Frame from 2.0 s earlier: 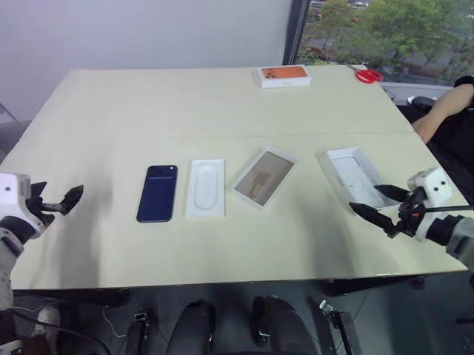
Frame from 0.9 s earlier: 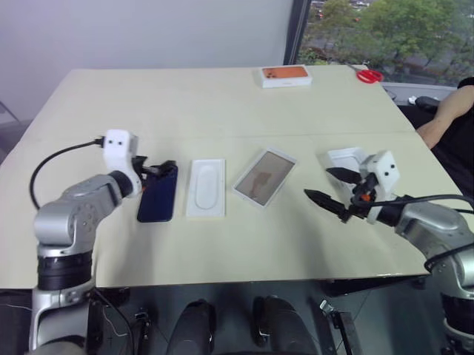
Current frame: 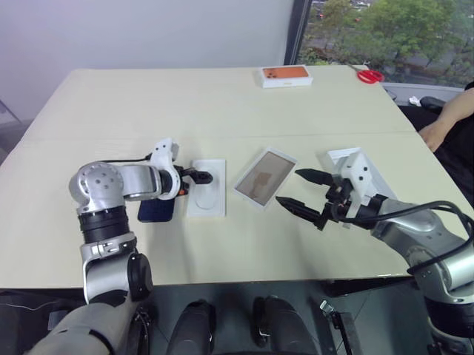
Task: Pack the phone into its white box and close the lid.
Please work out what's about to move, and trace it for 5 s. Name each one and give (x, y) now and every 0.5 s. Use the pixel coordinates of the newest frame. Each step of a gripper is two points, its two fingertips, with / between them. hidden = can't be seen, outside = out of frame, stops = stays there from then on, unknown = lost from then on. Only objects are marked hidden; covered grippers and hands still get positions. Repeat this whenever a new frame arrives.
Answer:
white moulded tray insert: (206, 188) (217, 189) (210, 167) (245, 167) (265, 171) (263, 175) stops
left gripper: (213, 178)/(200, 177) (210, 185)/(207, 186) (198, 163)/(196, 165) (235, 159)/(233, 161) (249, 154)/(244, 155) (230, 136)/(217, 137) (199, 177)/(181, 158) (203, 212)/(193, 183) (208, 210)/(198, 182) (202, 206)/(190, 179) (195, 202)/(182, 176)
right gripper: (276, 197)/(294, 171) (270, 207)/(287, 177) (270, 207)/(287, 177) (271, 207)/(289, 178) (273, 204)/(293, 177) (273, 196)/(295, 171) (270, 172)/(276, 169) (270, 158)/(273, 155) (260, 164)/(263, 162) (256, 174)/(259, 172) (253, 185)/(256, 183)

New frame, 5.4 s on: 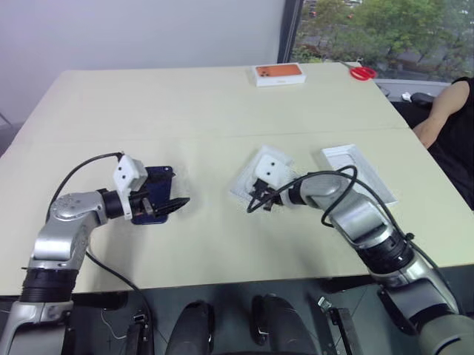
dark blue phone: (154, 195) (154, 195) (154, 195) (155, 195) (169, 189) (169, 189) (173, 187) (176, 166) (244, 163) (268, 165) (271, 173)
left gripper: (190, 199)/(176, 174) (154, 169)/(132, 158) (126, 190)/(116, 190) (150, 194)/(141, 197) (173, 192)/(164, 196) (170, 197)/(165, 200) (170, 197)/(166, 200) (172, 179)/(169, 181) (238, 173)/(235, 175) (261, 172)/(258, 174) (266, 177)/(261, 179)
right gripper: (250, 193)/(253, 191) (224, 189)/(234, 172) (198, 190)/(202, 186) (183, 202)/(186, 197) (180, 205)/(183, 200) (182, 209)/(185, 203) (189, 207)/(192, 202) (209, 192)/(212, 189) (269, 190)/(272, 188) (298, 194)/(301, 192) (301, 194)/(303, 192)

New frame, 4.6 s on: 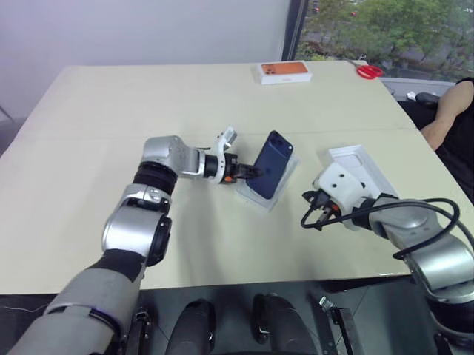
dark blue phone: (270, 165) (272, 175) (270, 177) (270, 177) (271, 177) (270, 179) (264, 178) (265, 179) (266, 185) (268, 191) (273, 194)
white moulded tray insert: (267, 177) (269, 178) (269, 178) (269, 178) (271, 178) (270, 180) (264, 179) (265, 180) (266, 186) (268, 192) (273, 195)
white box base with brown interior: (267, 178) (269, 179) (269, 179) (269, 179) (271, 180) (270, 181) (264, 180) (265, 182) (266, 187) (268, 193) (273, 196)
left gripper: (263, 172)/(260, 174) (267, 178)/(261, 180) (264, 153)/(256, 156) (221, 149)/(218, 152) (244, 169)/(242, 172) (248, 190)/(247, 192) (248, 210)/(246, 212) (235, 179)/(233, 181) (241, 195)/(240, 197) (248, 210)/(247, 212) (256, 216)/(255, 218)
right gripper: (302, 195)/(304, 193) (301, 194)/(303, 192) (297, 191)/(300, 189) (294, 180)/(297, 177) (295, 186)/(298, 183) (279, 188)/(281, 185) (281, 204)/(283, 201) (286, 202)/(288, 199) (287, 205)/(289, 202) (287, 207)/(289, 204) (293, 211)/(295, 208)

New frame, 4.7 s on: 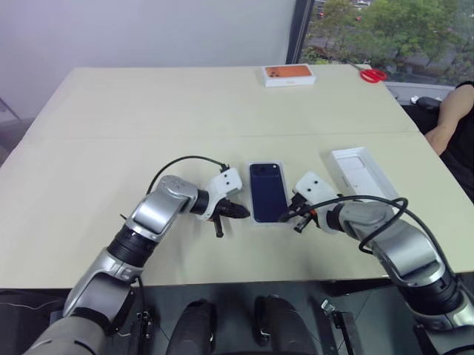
dark blue phone: (268, 192) (276, 196) (283, 198) stops
white moulded tray insert: (268, 193) (276, 196) (283, 199) stops
white box base with brown interior: (268, 194) (276, 197) (283, 200) stops
white box lid with blue phone picture: (367, 180) (367, 180) (367, 180) (367, 180) (367, 180) (367, 180) (364, 179) (335, 178) (268, 181) (236, 193) (223, 200)
left gripper: (250, 213)/(249, 215) (260, 218)/(258, 220) (268, 221)/(266, 224) (268, 220)/(267, 222) (262, 210)/(261, 212) (254, 204)/(253, 206) (247, 197)/(246, 200) (237, 184)/(235, 187) (221, 167)/(220, 169) (223, 170)/(222, 172) (217, 175)/(216, 177)
right gripper: (287, 208)/(290, 205) (297, 212)/(299, 209) (305, 216)/(307, 213) (306, 217)/(309, 214) (317, 209)/(324, 204) (330, 196)/(341, 195) (336, 190)/(343, 191) (315, 185)/(318, 187) (256, 178)/(261, 182) (243, 170)/(253, 182) (249, 175)/(265, 190)

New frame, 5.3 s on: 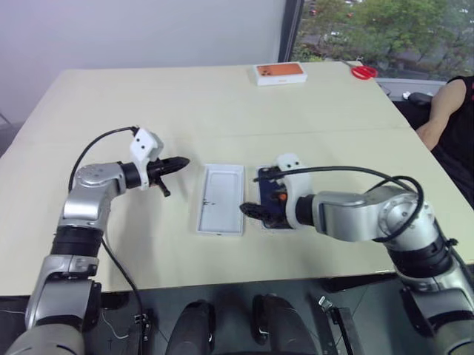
white box lid with blue phone picture: (221, 200) (224, 200) (217, 200) (219, 197) (221, 195) (225, 196) (240, 197) (263, 199) (273, 200) (277, 200) (282, 199)
left gripper: (190, 160)/(188, 162) (190, 169)/(188, 172) (187, 168)/(186, 170) (171, 154)/(170, 156) (187, 185)/(186, 187) (212, 192)/(210, 194) (223, 190)/(221, 192) (236, 182)/(234, 184) (216, 177)/(214, 179) (252, 199)/(250, 201) (258, 196)/(256, 198)
right gripper: (239, 207)/(257, 210) (221, 208)/(240, 215) (230, 206)/(234, 207) (236, 203)/(238, 205) (236, 206)/(239, 207) (238, 201)/(242, 203) (254, 187)/(260, 191) (292, 177)/(297, 181) (319, 164)/(322, 163) (300, 181)/(303, 179) (300, 188)/(302, 185)

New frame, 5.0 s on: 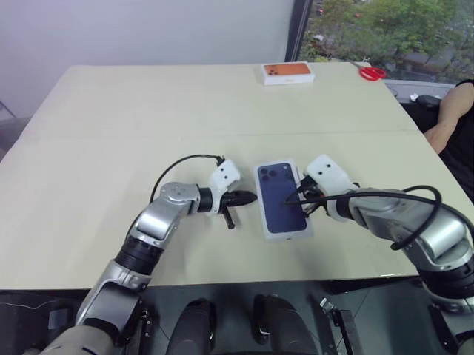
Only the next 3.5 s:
left gripper: (258, 196)/(256, 198) (260, 189)/(258, 191) (261, 188)/(259, 190) (263, 185)/(261, 187) (259, 179)/(258, 181) (262, 155)/(261, 158) (274, 170)/(273, 172) (233, 136)/(232, 138)
right gripper: (300, 188)/(302, 185) (302, 188)/(304, 185) (302, 186)/(304, 183) (302, 184)/(304, 181) (306, 183)/(309, 180) (321, 183)/(324, 180) (289, 218)/(291, 215) (307, 178)/(310, 176)

